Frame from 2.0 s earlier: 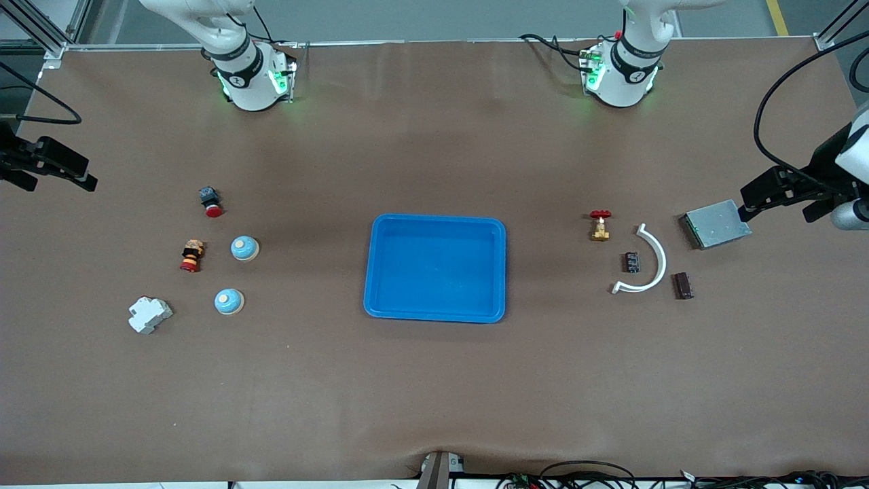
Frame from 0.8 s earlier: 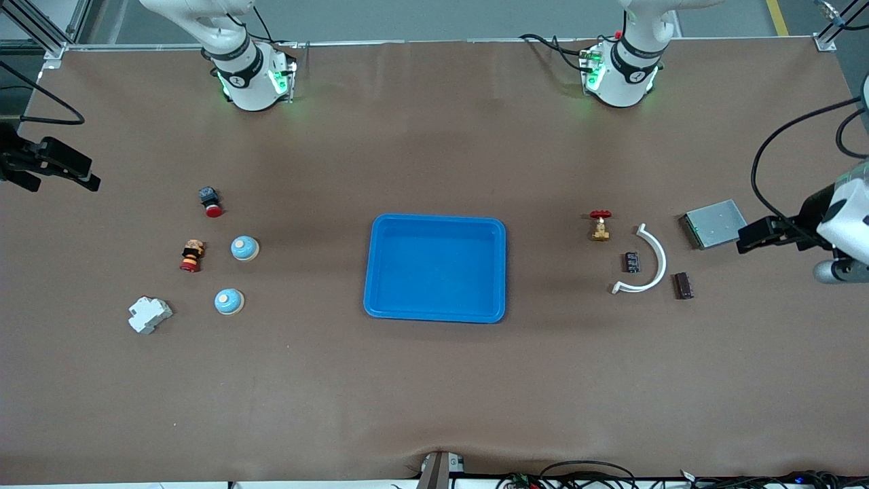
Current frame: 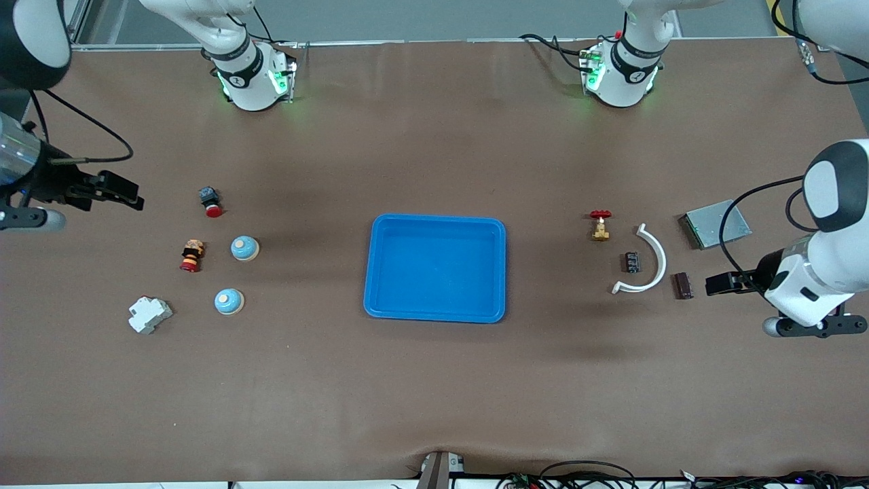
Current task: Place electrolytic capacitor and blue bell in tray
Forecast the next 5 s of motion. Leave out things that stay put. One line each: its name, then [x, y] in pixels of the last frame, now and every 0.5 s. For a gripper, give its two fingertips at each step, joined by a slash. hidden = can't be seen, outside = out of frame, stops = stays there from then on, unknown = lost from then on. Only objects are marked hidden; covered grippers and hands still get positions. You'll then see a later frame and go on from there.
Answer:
blue bell: [244, 247] [244, 247] [244, 247] [244, 247] [244, 247] [244, 247] [245, 247] [263, 248] [310, 239] [349, 244] [388, 249]
robot's left gripper: [709, 291]/[756, 288] [693, 298]/[737, 295] [683, 305]/[725, 302] [679, 300]/[718, 297] [678, 284]/[716, 279] [670, 288]/[706, 284] [665, 293]/[699, 289] [668, 294]/[703, 289] [667, 293]/[701, 288] [672, 291]/[696, 288] [679, 292]/[690, 291]
robot's right gripper: [93, 207]/[141, 206] [142, 227]/[184, 226] [178, 231]/[216, 230] [200, 240]/[236, 239] [216, 247]/[250, 246] [224, 250]/[257, 249] [226, 250]/[257, 249] [254, 250]/[277, 251] [299, 237]/[323, 242] [353, 228]/[376, 237] [385, 241]/[407, 252]

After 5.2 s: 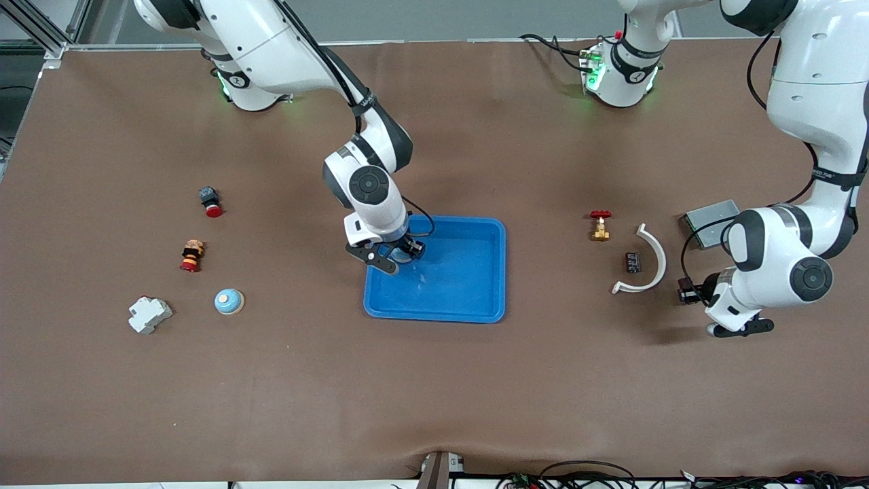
dark brown electrolytic capacitor: [687, 289] [699, 293] [657, 291] [599, 284] [540, 269] hidden hidden hidden hidden hidden hidden
robot's left gripper: [682, 295]/[693, 294] [692, 300]/[705, 298] [655, 298]/[667, 293] [598, 289]/[609, 281] [542, 269]/[553, 262] [509, 258]/[519, 251] [498, 256]/[507, 249] [483, 250]/[493, 243] [474, 248]/[484, 242] stops
robot's right gripper: [392, 245]/[413, 255] [394, 247]/[415, 257] [392, 246]/[416, 258] [383, 244]/[415, 259] [339, 265]/[375, 276] [262, 286]/[300, 289] [215, 300]/[252, 296] [209, 307]/[245, 302] [205, 309]/[240, 304] [208, 309]/[243, 303] [218, 308]/[243, 304]

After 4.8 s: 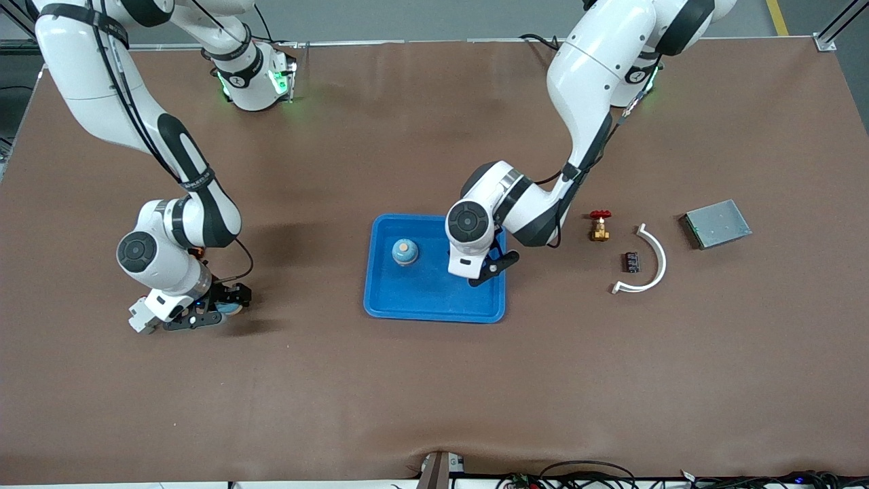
blue bell: [230, 302] [245, 300] [280, 297] [333, 285] [366, 281] [390, 282] [398, 283] stops
robot's left gripper: [471, 249]/[480, 243] [463, 255]/[490, 238] [484, 260]/[518, 244] [549, 265]/[590, 254] [613, 267]/[657, 262] [612, 278]/[653, 277] [614, 272]/[651, 270] [622, 265]/[658, 263] [616, 263]/[651, 261] stops
robot's right gripper: [213, 308]/[245, 303] [235, 304]/[259, 302] [270, 298]/[294, 301] [323, 284]/[346, 291] [369, 271]/[391, 281] [388, 275]/[409, 286] [388, 279]/[408, 290] [388, 280]/[409, 291] [384, 281]/[408, 294] [380, 274]/[411, 291] [368, 270]/[403, 287]

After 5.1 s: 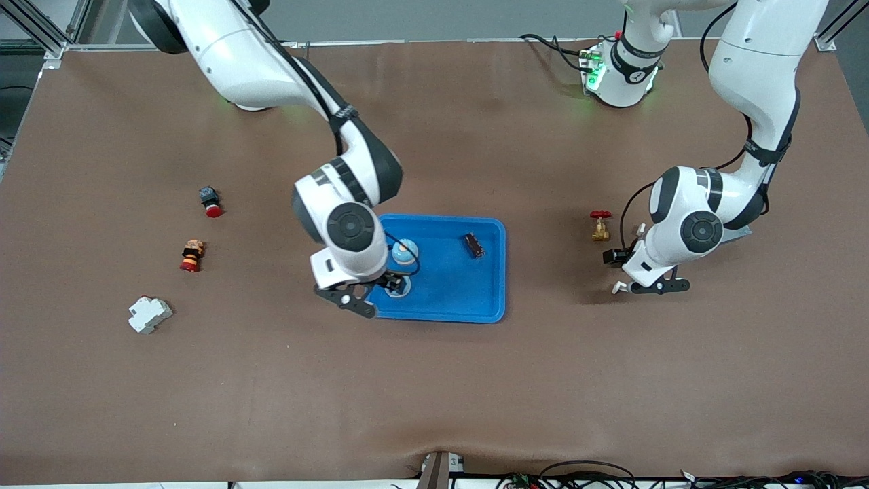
black electrolytic capacitor: [631, 262] [631, 262] [626, 265] [618, 269] [572, 273] [527, 277] [495, 278] [482, 278] hidden hidden hidden
robot's left gripper: [611, 260]/[645, 258] [613, 261]/[642, 258] [621, 262]/[633, 261] [610, 270]/[623, 267] [563, 279]/[575, 272] [519, 281]/[530, 273] [488, 282]/[498, 274] [470, 283]/[480, 275] [464, 282]/[474, 275] stops
robot's right gripper: [353, 272]/[388, 288] [276, 279]/[318, 290] [189, 274]/[235, 276] [120, 257]/[170, 255] [79, 229]/[132, 228] [59, 219]/[111, 220] [58, 212]/[108, 214] [56, 209]/[107, 211] [57, 209]/[108, 211] [41, 203]/[95, 206] [34, 200]/[90, 203]

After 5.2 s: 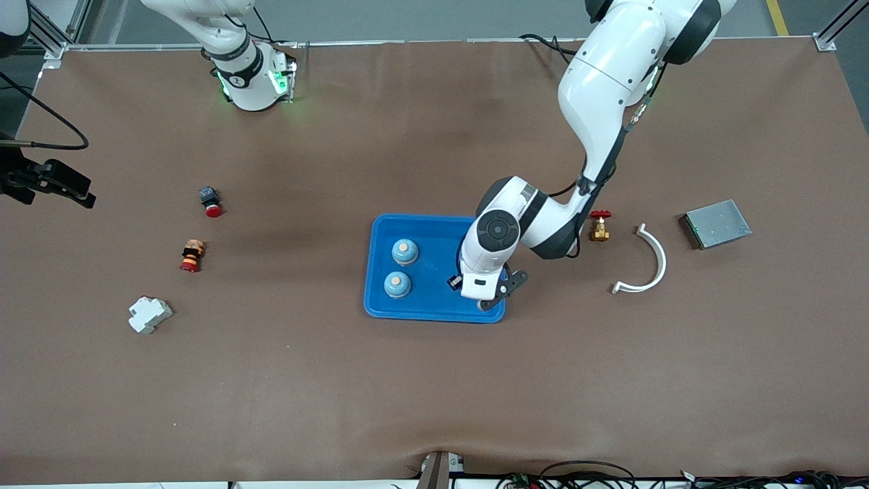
robot's left gripper: [463, 281]/[472, 274] [462, 283]/[475, 272] [460, 293]/[488, 272] [496, 298]/[528, 276] [555, 303]/[593, 284] [623, 306]/[665, 296] [676, 293]/[721, 289] [711, 276]/[763, 271] [740, 233]/[799, 228] [747, 196]/[805, 190] [745, 183]/[808, 184]
robot's right gripper: [35, 200]/[91, 203] [33, 198]/[89, 202] [47, 197]/[100, 200] [54, 194]/[107, 196] [54, 193]/[107, 195] [54, 193]/[107, 195] [53, 193]/[106, 195] stops

